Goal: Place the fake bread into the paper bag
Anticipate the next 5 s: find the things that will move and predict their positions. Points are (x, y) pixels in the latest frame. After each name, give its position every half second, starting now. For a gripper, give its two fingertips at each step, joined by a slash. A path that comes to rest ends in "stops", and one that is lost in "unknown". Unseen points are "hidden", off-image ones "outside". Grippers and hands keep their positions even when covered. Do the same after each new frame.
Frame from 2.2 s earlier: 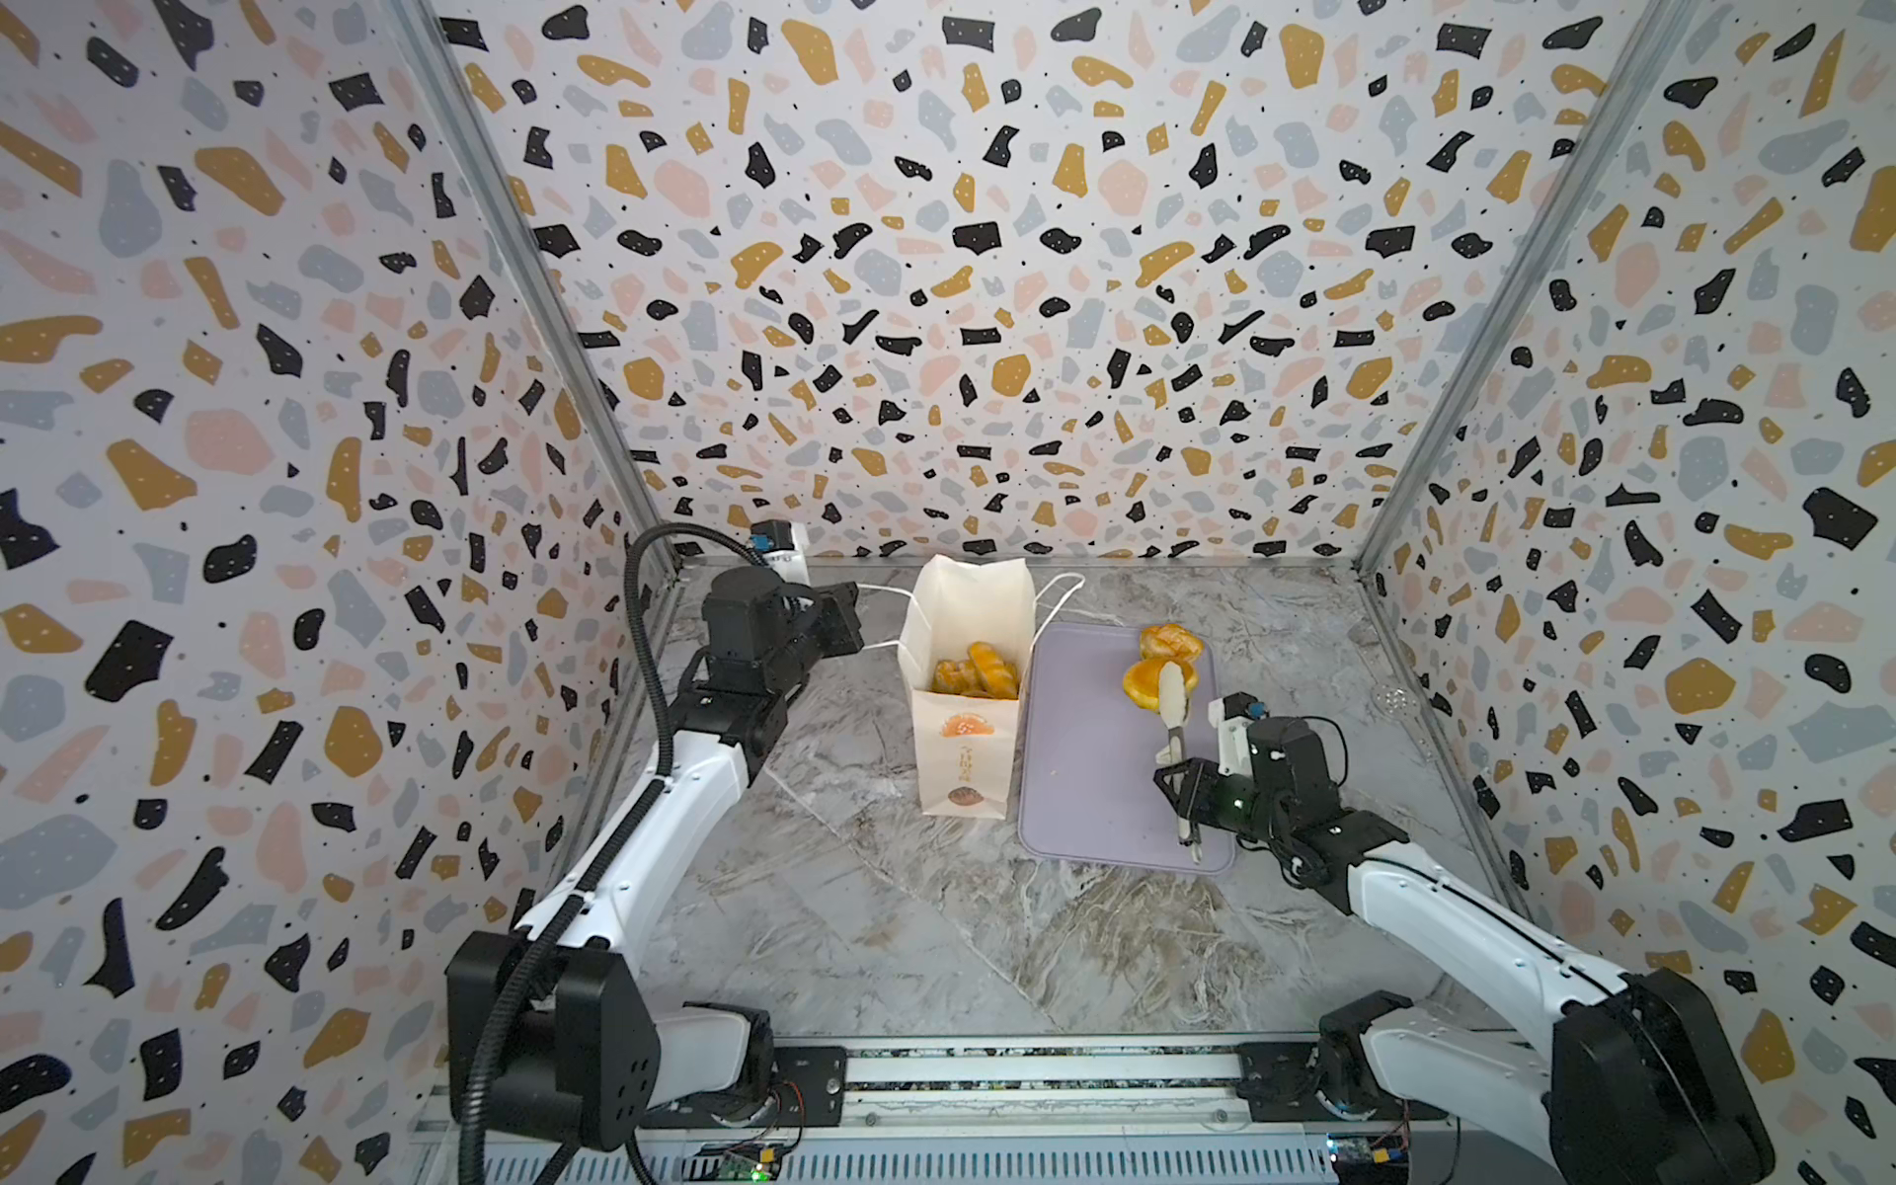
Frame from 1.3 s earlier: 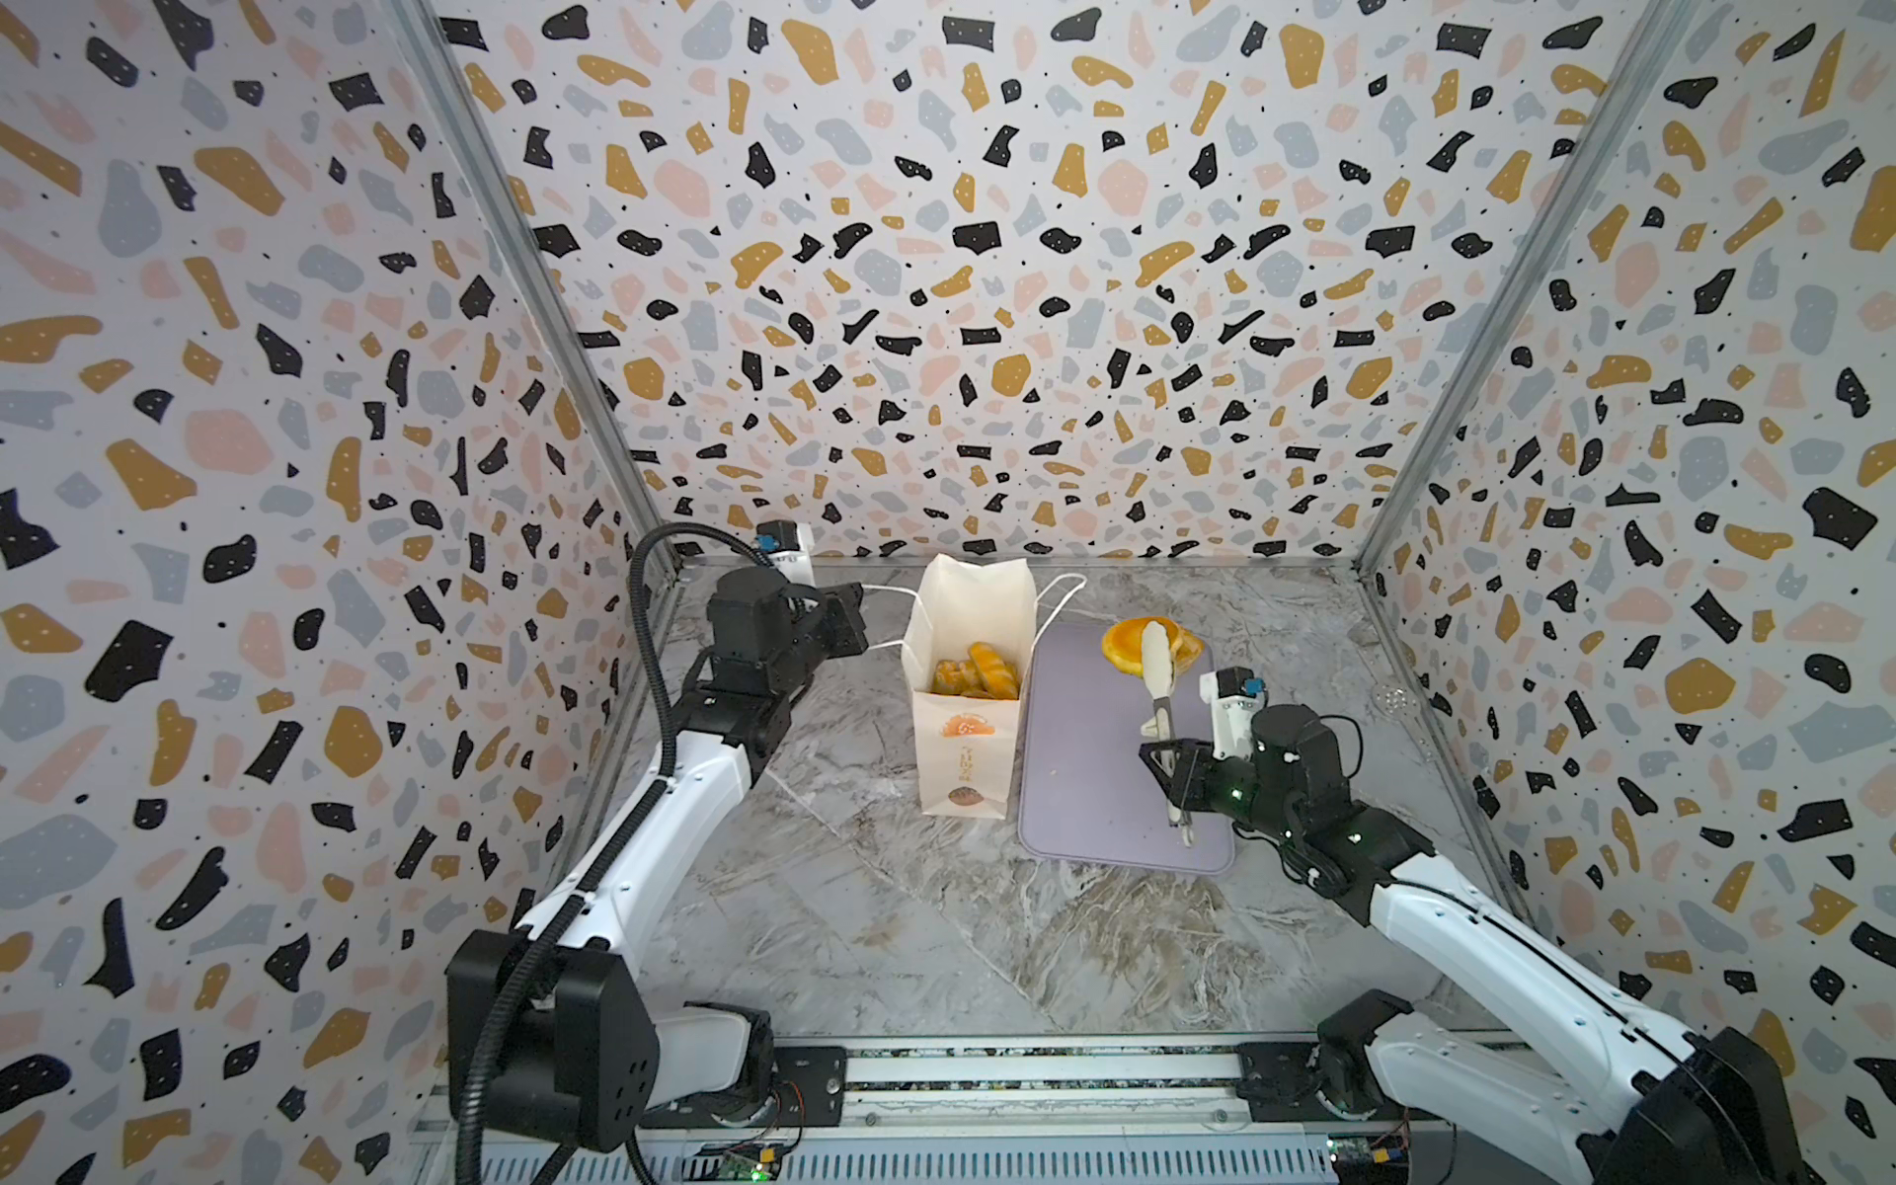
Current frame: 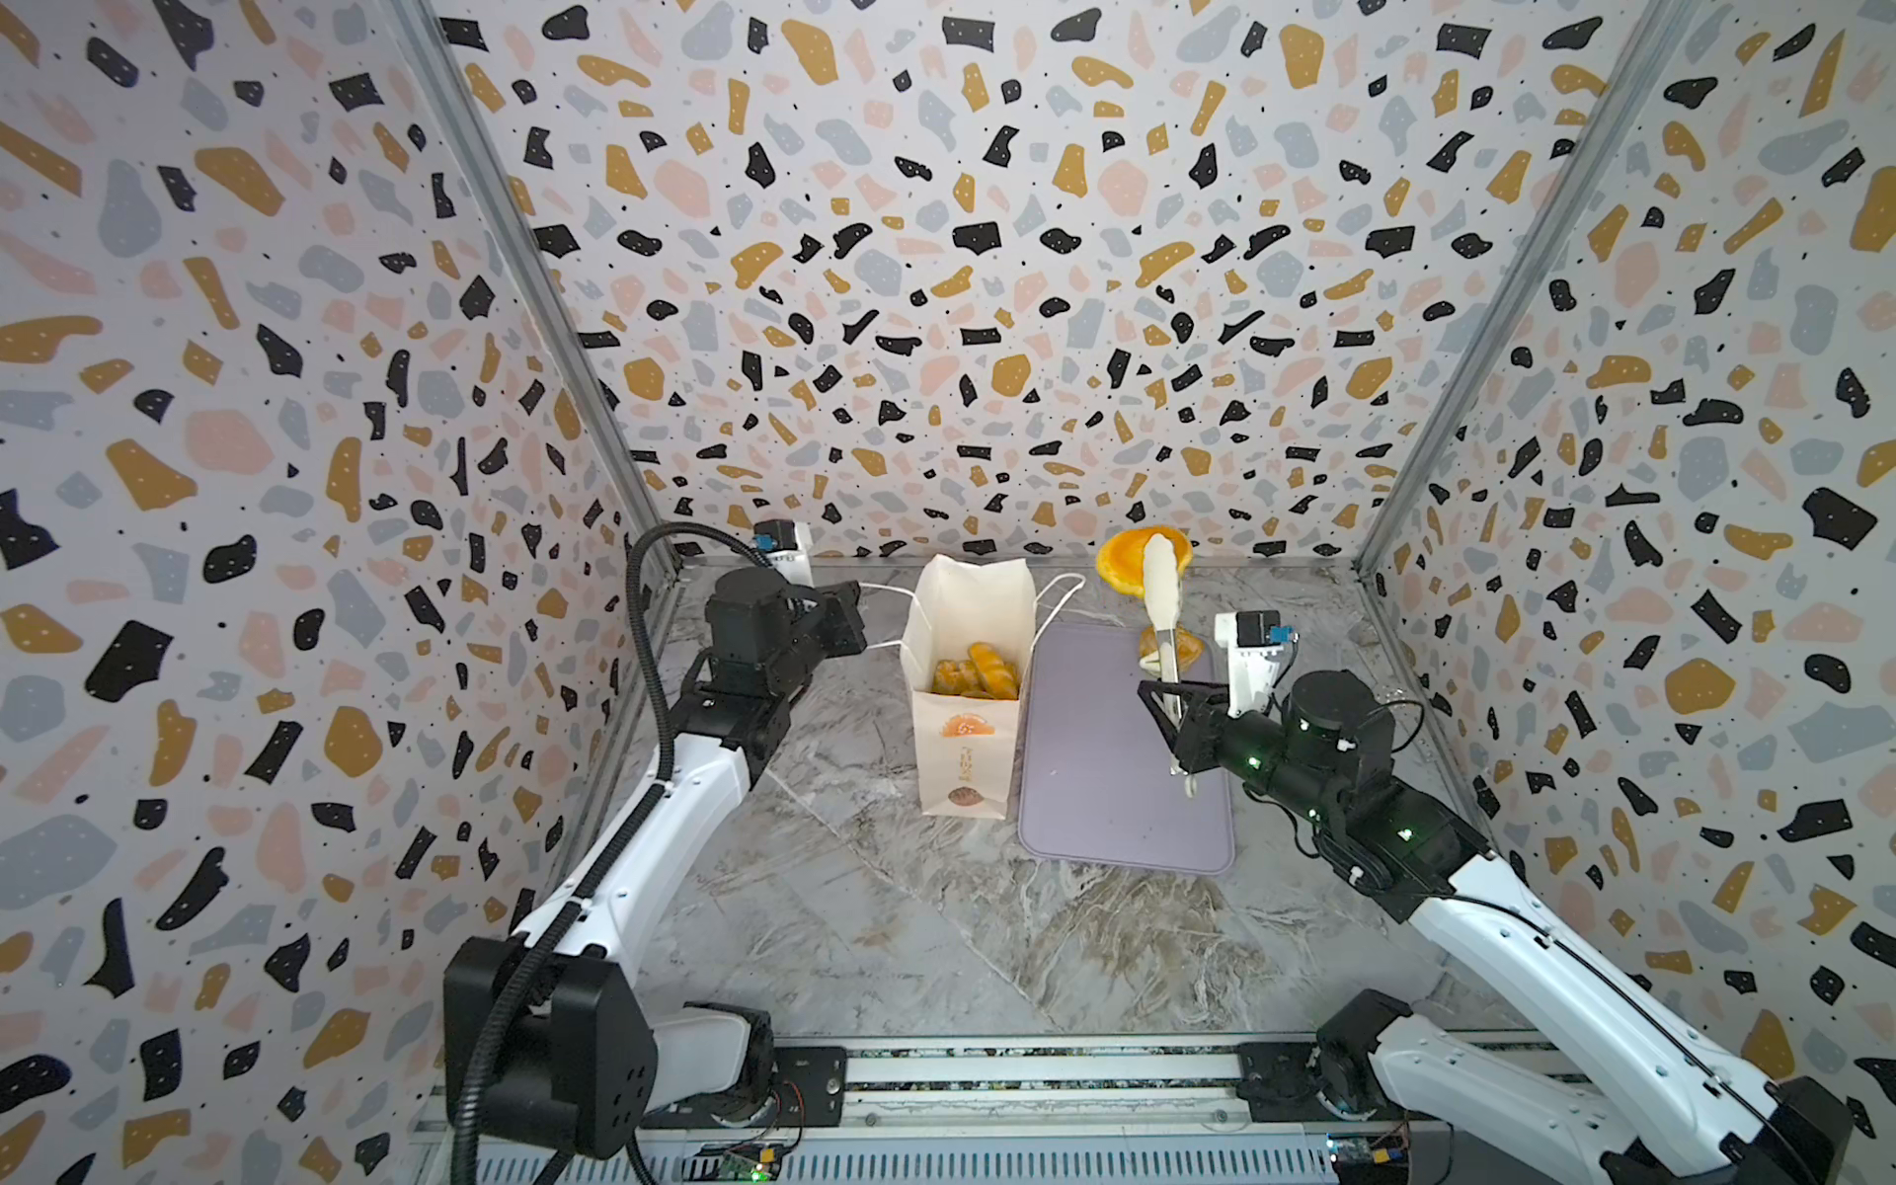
orange ring-shaped bread: (1143, 560) (1102, 531) (1043, 533) (985, 558) (979, 588) (967, 645) stops
cream-tipped tongs: (1173, 664) (1144, 645) (1098, 643) (1050, 654) (1039, 668) (1025, 684) (1044, 672) (1094, 651) (1159, 642) (1203, 659) (1204, 681)
robot's right gripper: (1143, 689)/(1156, 687) (1124, 663)/(1137, 660) (1069, 668)/(1084, 661) (1031, 685)/(1047, 677) (1030, 695)/(1048, 685) (1022, 708)/(1049, 694) (1033, 699)/(1065, 683) (1055, 683)/(1091, 668) (1135, 654)/(1171, 647) (1177, 688)/(1213, 686) (1180, 709)/(1216, 709)

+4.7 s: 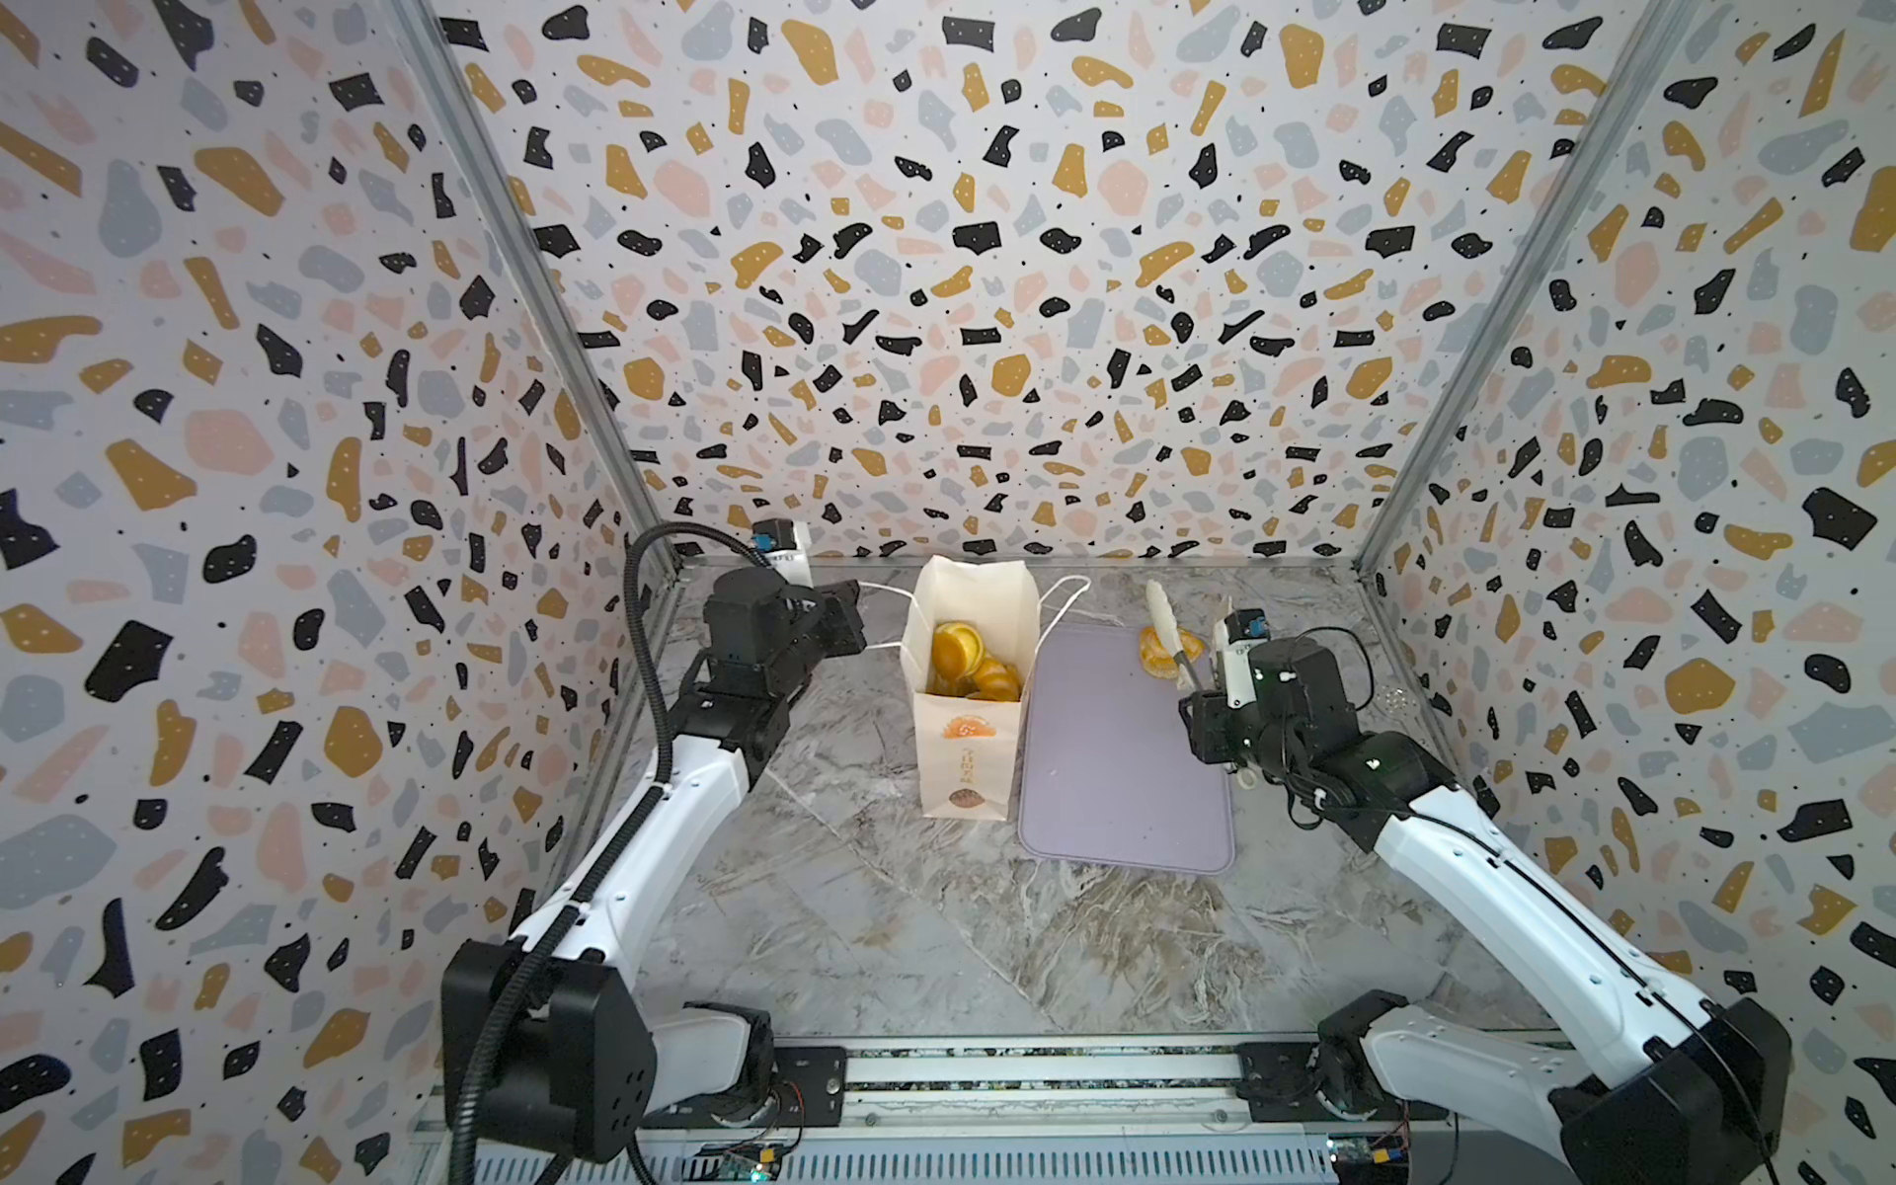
golden bread roll: (1170, 646) (1170, 646) (1170, 646) (1170, 646) (1170, 646) (1170, 649) (1170, 652) (1170, 661) (1170, 687) (1154, 679) (1131, 651)
cream-tipped tongs: (1206, 672) (1203, 687) (1200, 700) (1197, 700) (1192, 699) (1185, 702) (1188, 702) (1194, 714) (1197, 752) (1181, 755) (1162, 737)
robot's right gripper: (1180, 702)/(1216, 701) (1179, 712)/(1217, 713) (1177, 729)/(1214, 729) (1179, 722)/(1215, 721) (1173, 719)/(1209, 717) (1171, 727)/(1201, 726) (1176, 725)/(1195, 726) (1173, 732)/(1189, 734) (1171, 767)/(1186, 769) (1158, 771)/(1172, 773) (1140, 766)/(1153, 767)

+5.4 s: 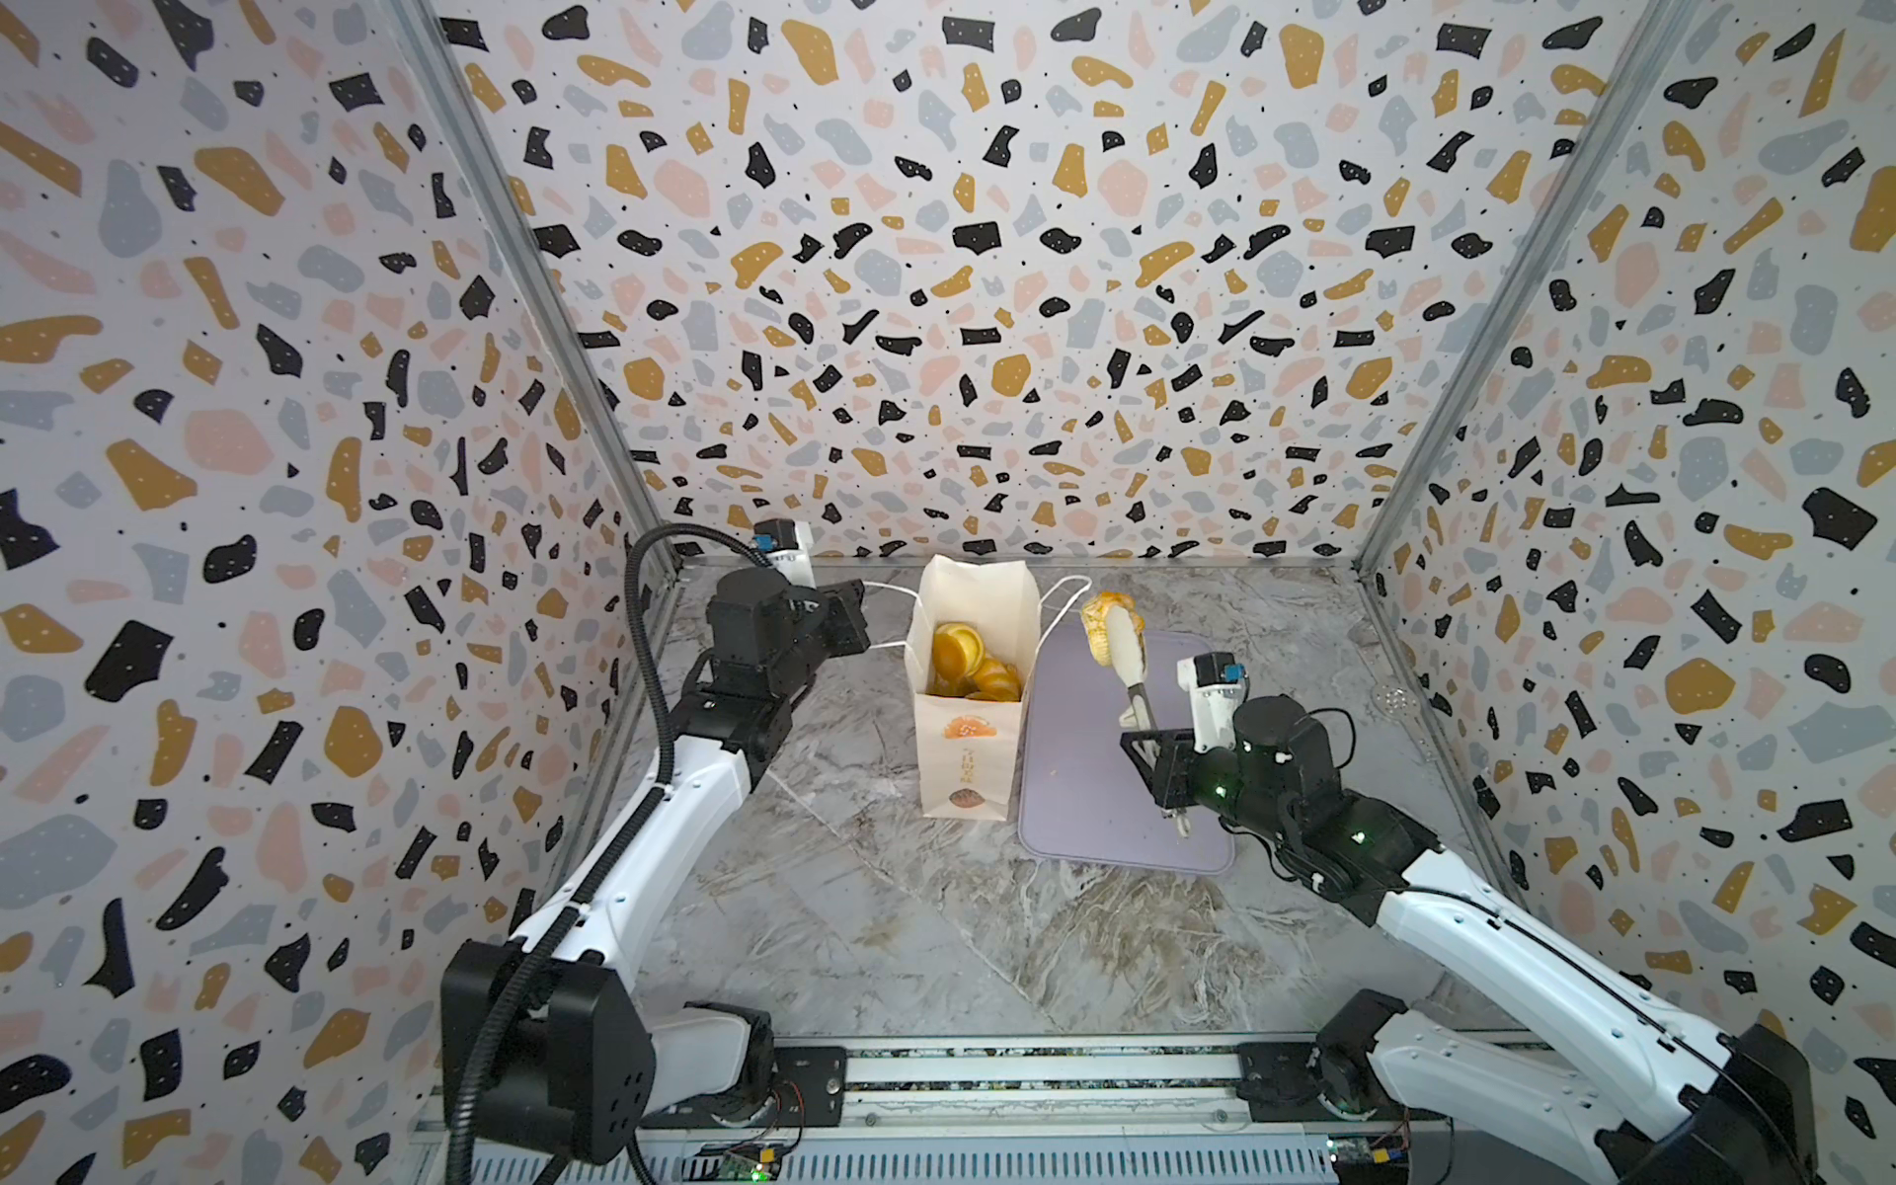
golden bread roll: (1111, 625) (1097, 606) (1064, 565) (1011, 544) (950, 560) (958, 588) (964, 611) (972, 662) (975, 684) stops
cream-tipped tongs: (1147, 720) (1133, 703) (1108, 673) (1065, 656) (1008, 661) (1011, 678) (1014, 686) (1019, 692) (1043, 667) (1091, 654) (1151, 636)
robot's left gripper: (858, 580)/(858, 580) (858, 580)/(858, 580) (858, 580)/(858, 580) (858, 580)/(858, 580) (857, 579)/(857, 579) (857, 579)/(857, 579) (857, 579)/(857, 579) (857, 579)/(857, 579) (856, 577)/(856, 577) (833, 574)/(859, 569) (780, 555)/(850, 538)
robot's right gripper: (1124, 738)/(1137, 737) (1109, 725)/(1122, 724) (1108, 679)/(1122, 676) (1046, 675)/(1061, 670) (987, 694)/(1003, 687) (1001, 709)/(1018, 701) (1000, 722)/(1022, 712) (995, 726)/(1033, 710) (1014, 704)/(1050, 690) (1040, 699)/(1074, 685) (1116, 662)/(1150, 650)

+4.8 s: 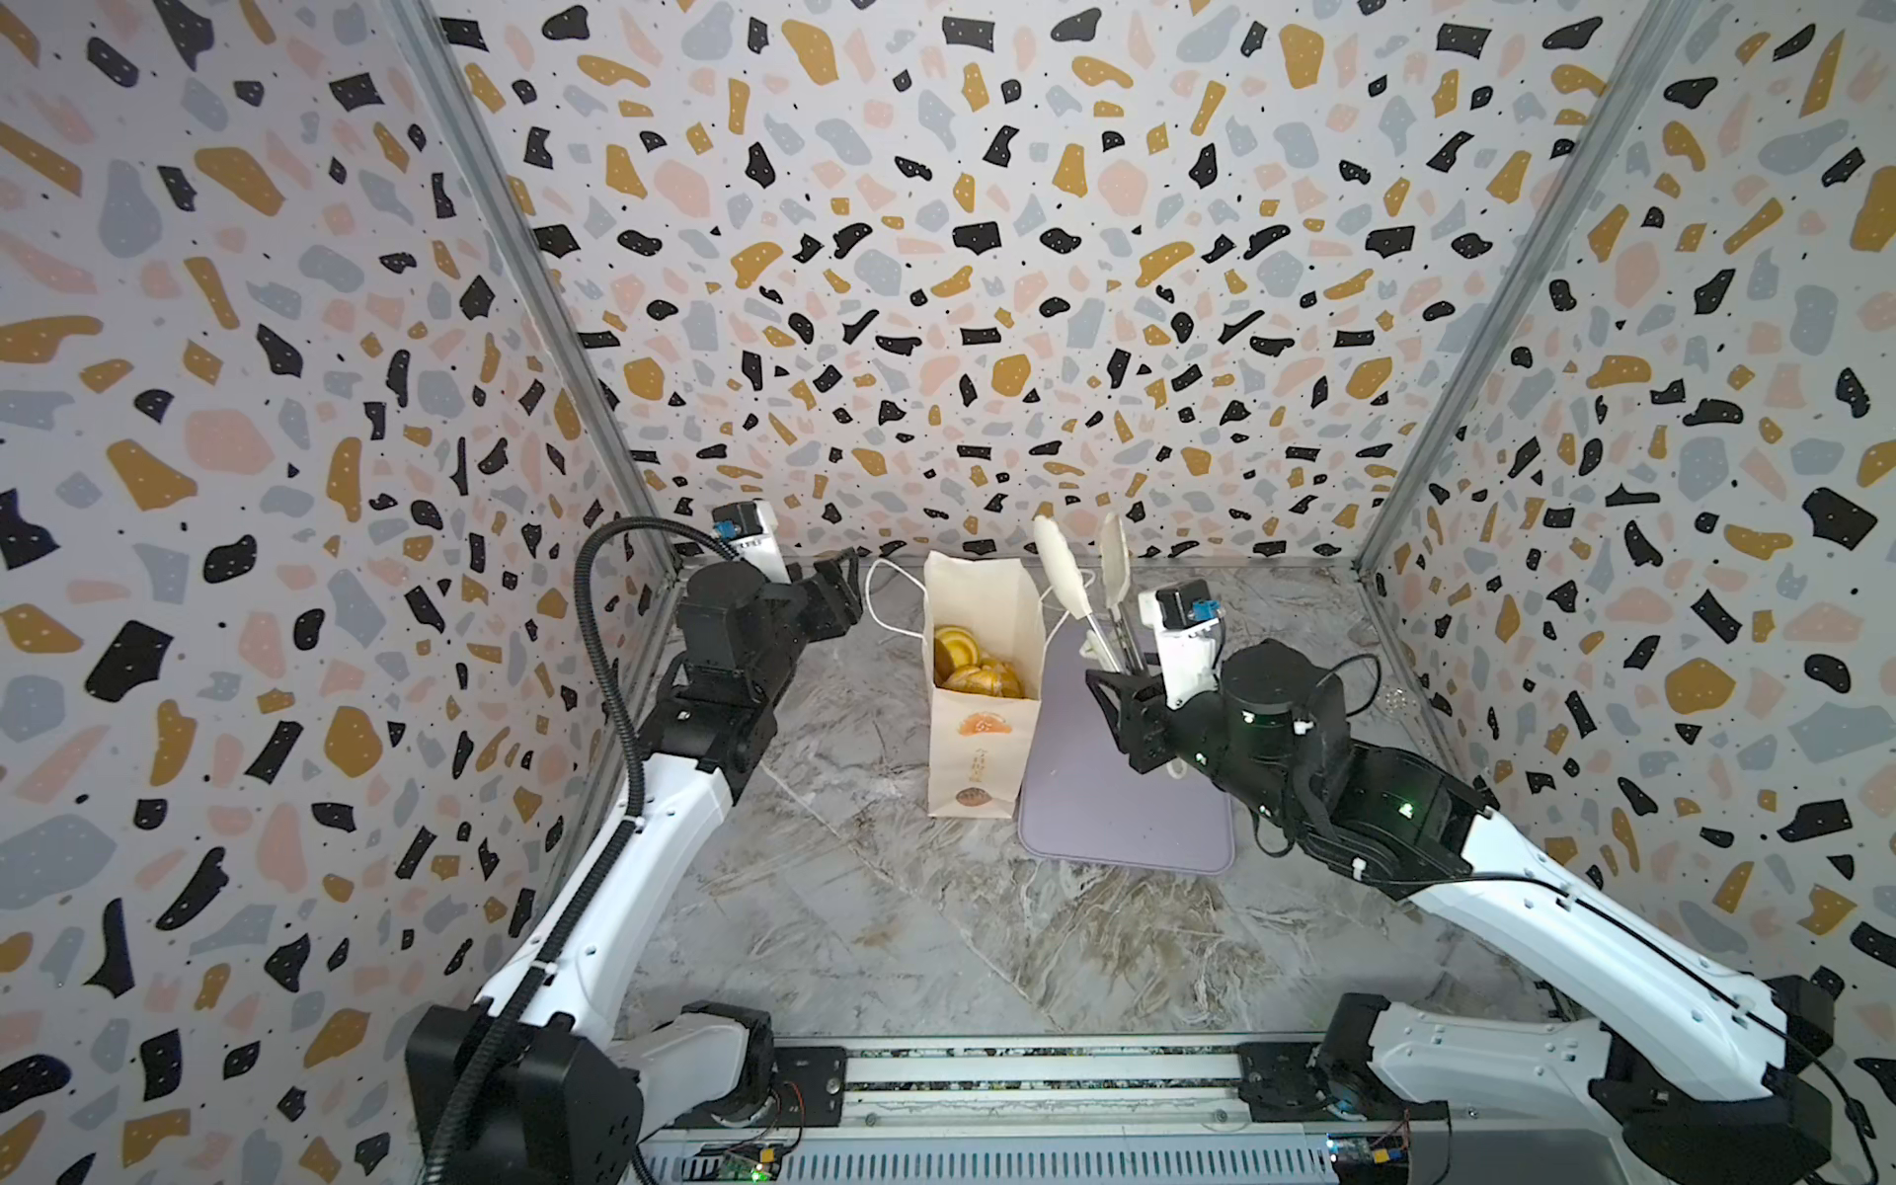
cream-tipped tongs: (1123, 646) (1214, 626) (1298, 642) (1307, 689) (1309, 716) (1305, 726) stops
robot's left gripper: (800, 562)/(850, 551) (736, 557)/(815, 531) (696, 664)/(775, 629) (688, 742)/(759, 699) (693, 741)/(762, 698) (689, 742)/(759, 699) (684, 747)/(757, 707) (681, 772)/(755, 734) (684, 760)/(760, 728) stops
robot's right gripper: (1091, 674)/(1125, 661) (1181, 643)/(1218, 636) (1271, 659)/(1307, 660) (1286, 708)/(1316, 713) (1285, 737)/(1314, 743) (1275, 747)/(1316, 755) (1270, 739)/(1337, 756) (1293, 731)/(1364, 756) (1300, 727)/(1369, 754) (1294, 732)/(1363, 758) (1260, 745)/(1333, 754)

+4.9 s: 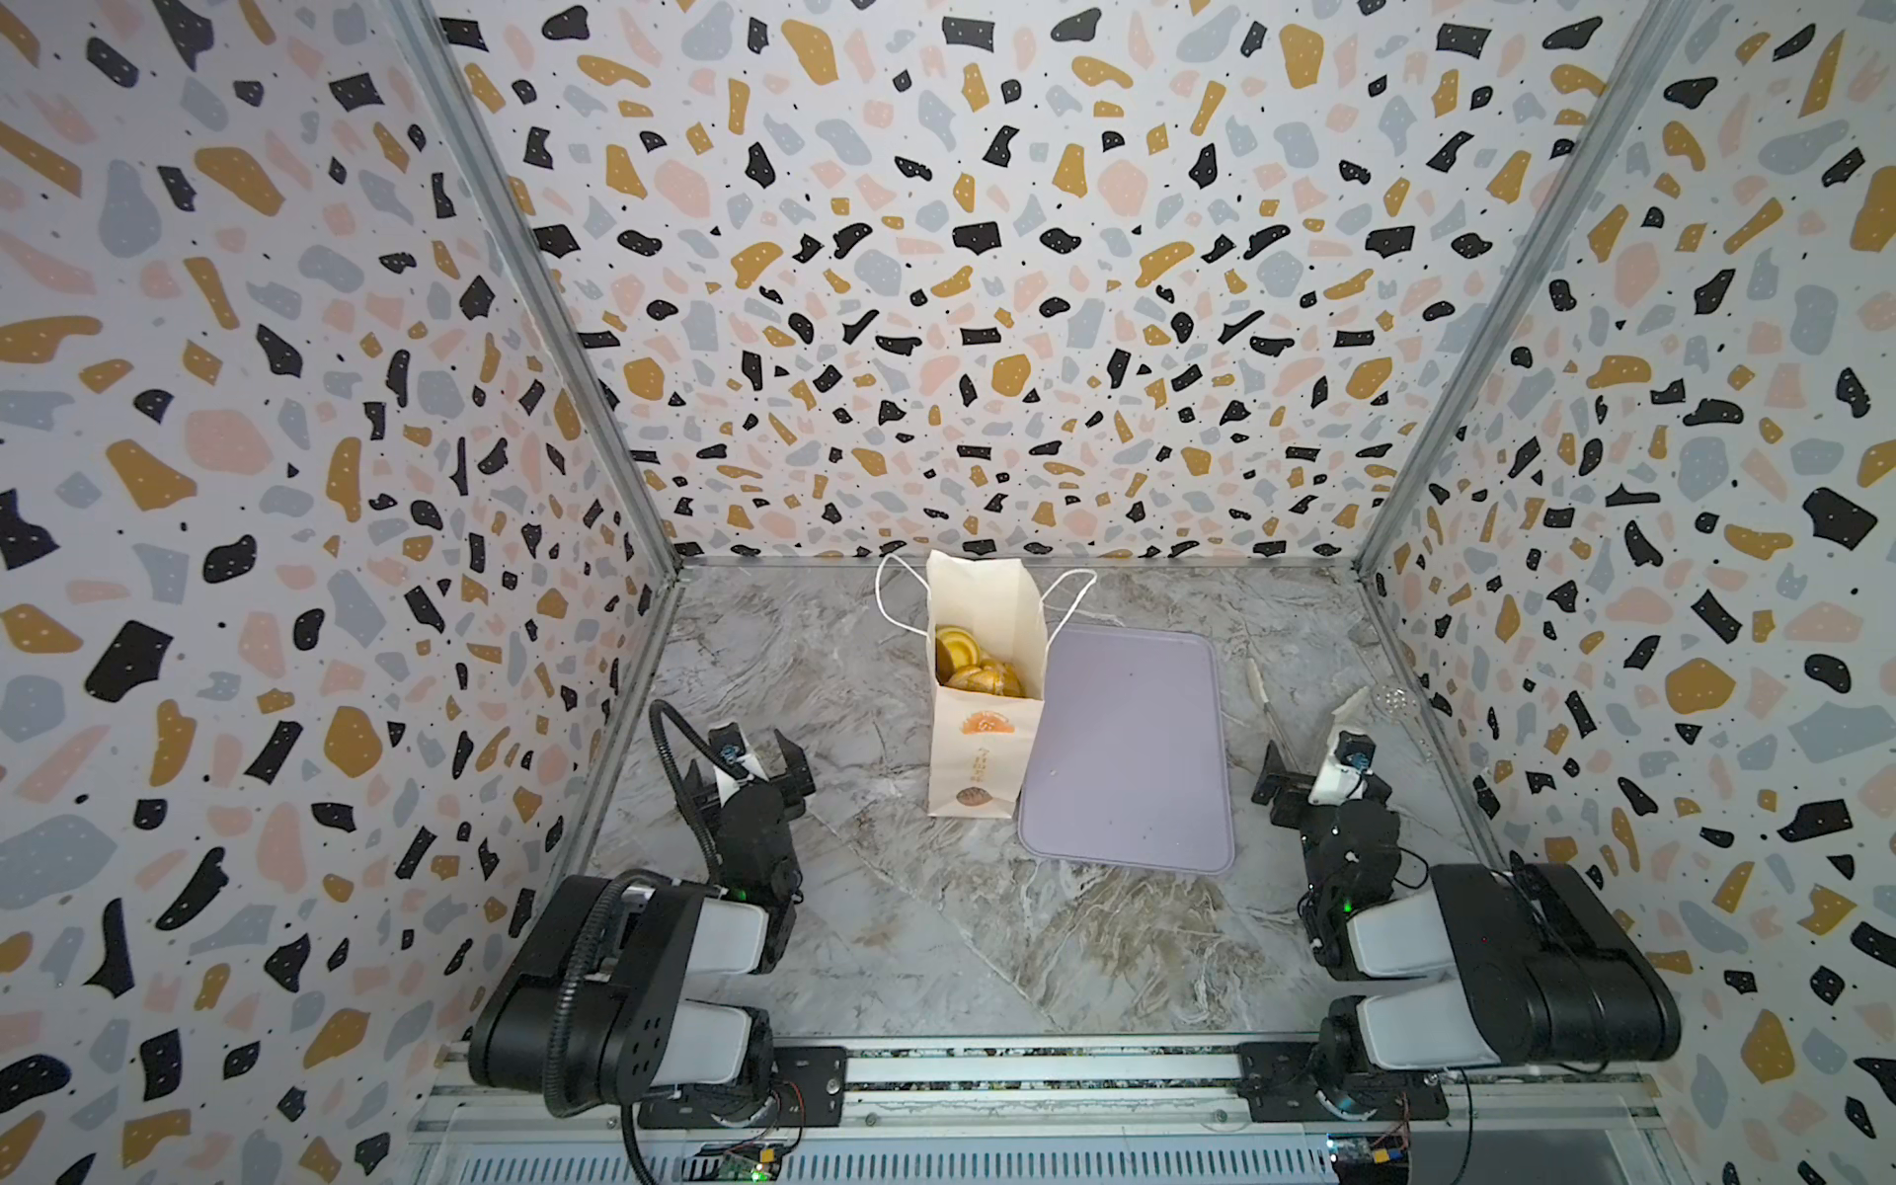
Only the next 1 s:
robot's right gripper: (1277, 744)/(1350, 759) (1254, 720)/(1328, 726) (1254, 720)/(1328, 727)

